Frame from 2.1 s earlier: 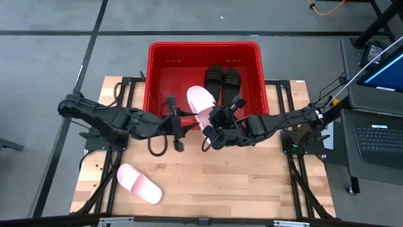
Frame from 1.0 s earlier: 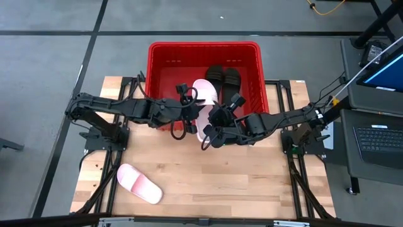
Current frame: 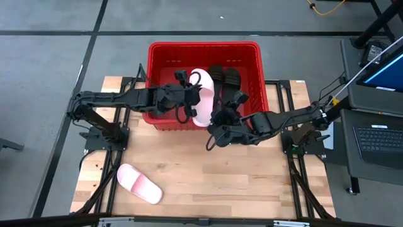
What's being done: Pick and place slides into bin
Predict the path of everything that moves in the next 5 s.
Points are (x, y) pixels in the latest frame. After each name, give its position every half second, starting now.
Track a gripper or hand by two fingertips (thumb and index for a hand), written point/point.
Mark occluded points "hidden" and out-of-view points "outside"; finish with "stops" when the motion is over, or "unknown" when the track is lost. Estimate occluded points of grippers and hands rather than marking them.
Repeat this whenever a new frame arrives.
pink slide: (202, 97) (201, 88) (199, 82) (197, 81) (195, 80) (196, 82) (196, 84) stops
human hand: outside outside outside outside (166, 201)/(164, 197) (170, 202)/(168, 198) (169, 204)/(167, 199) (170, 204)/(169, 199) (171, 204)/(170, 199) (171, 207)/(171, 203) outside
robot's left gripper: (202, 85)/(202, 85) (201, 75)/(201, 75) (194, 69)/(194, 69) (193, 67)/(193, 67) (196, 71)/(196, 71) (198, 74)/(198, 74) (198, 75)/(198, 76) (199, 77)/(199, 77) (198, 77)/(199, 79) stops
robot's right gripper: (215, 100)/(218, 96) (235, 94)/(235, 94) (237, 103)/(237, 103) (238, 94)/(238, 94) (241, 89)/(241, 89) stops

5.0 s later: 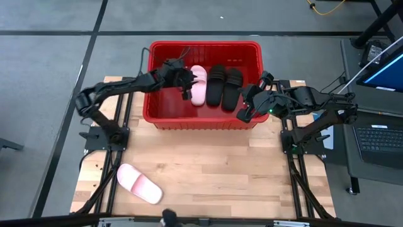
robot's left gripper: (198, 78)/(199, 82) (187, 99)/(187, 104) (175, 134)/(175, 139) (153, 170)/(153, 175) (139, 187)/(139, 192) (137, 192)/(140, 195) (135, 192)/(140, 196) (132, 186)/(138, 190) (130, 181)/(137, 184) stops
robot's right gripper: (238, 89)/(238, 89) (235, 96)/(236, 95) (219, 112)/(219, 112) (215, 118)/(215, 118) (216, 119)/(216, 119) (219, 121)/(219, 121) (218, 127)/(218, 126) (219, 130)/(219, 130) stops

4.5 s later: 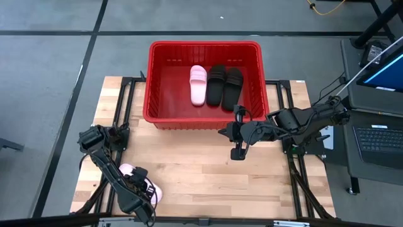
pink slide: (139, 183) (140, 183) (140, 183) (140, 183) (141, 183) (149, 186) (167, 183) (184, 170) (198, 160) (203, 146) (205, 119)
robot's left gripper: (130, 179)/(137, 182) (132, 180)/(135, 181) (132, 181)/(137, 183) (134, 180)/(138, 182) (135, 181)/(136, 181) (141, 179)/(141, 179) (161, 174)/(161, 174) (181, 159)/(181, 159) (194, 148)/(194, 148) (200, 136)/(200, 136) (201, 110)/(201, 110)
robot's right gripper: (219, 133)/(219, 132) (219, 133)/(219, 132) (219, 133)/(219, 132) (219, 133)/(219, 133) (219, 133)/(219, 133) (219, 133)/(219, 133) (221, 133)/(221, 133) (231, 138)/(231, 137) (238, 146)/(238, 146) (248, 146)/(248, 145) (247, 129)/(247, 129)

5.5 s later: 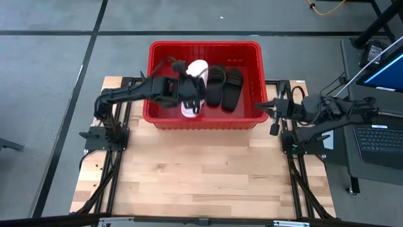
pink slide: (195, 88) (192, 69) (188, 72) (188, 76) (179, 75) (179, 79) (179, 77) (179, 79) (179, 82) stops
human hand: outside outside outside outside outside outside outside (144, 217)/(143, 212) (147, 212)/(145, 207) (148, 211)/(148, 206) (150, 210)/(150, 204)
robot's left gripper: (193, 78)/(193, 78) (191, 59)/(191, 59) (187, 58)/(187, 58) (186, 66)/(186, 66) (177, 65)/(177, 65) (175, 67)/(175, 67) (174, 68)/(174, 68) (177, 71)/(177, 71) (178, 73)/(178, 73) (179, 75)/(179, 76) (181, 77)/(182, 78)
robot's right gripper: (254, 106)/(254, 106) (248, 96)/(248, 95) (238, 86)/(238, 86) (237, 86)/(237, 86) (239, 82)/(239, 81) stops

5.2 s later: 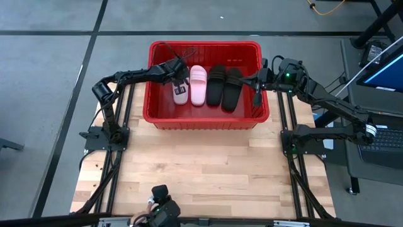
robot's left gripper: (181, 76)/(182, 79) (180, 74)/(182, 78) (184, 75)/(185, 77) (180, 100)/(180, 100) (164, 110)/(164, 110) (149, 110)/(149, 110) (156, 114)/(156, 114) (159, 116)/(159, 116) (156, 117)/(156, 117) stops
robot's right gripper: (239, 80)/(239, 79) (239, 82)/(239, 81) (236, 90)/(236, 89) (232, 119)/(232, 119) (225, 135)/(225, 135) (212, 135)/(212, 134) (209, 135)/(209, 135) stops

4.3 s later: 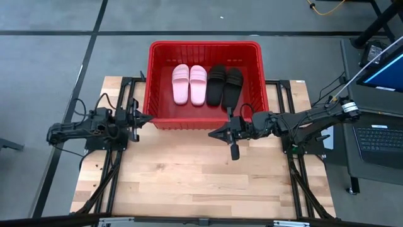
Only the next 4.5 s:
robot's left gripper: (154, 117)/(154, 117) (156, 118)/(156, 118) (156, 117)/(156, 117) (155, 109)/(155, 109) stops
robot's right gripper: (209, 135)/(209, 135) (209, 135)/(209, 135) (209, 135)/(209, 134) (233, 128)/(233, 127) (262, 130)/(262, 130) (258, 133)/(258, 133) (261, 136)/(261, 135) (259, 149)/(259, 148) stops

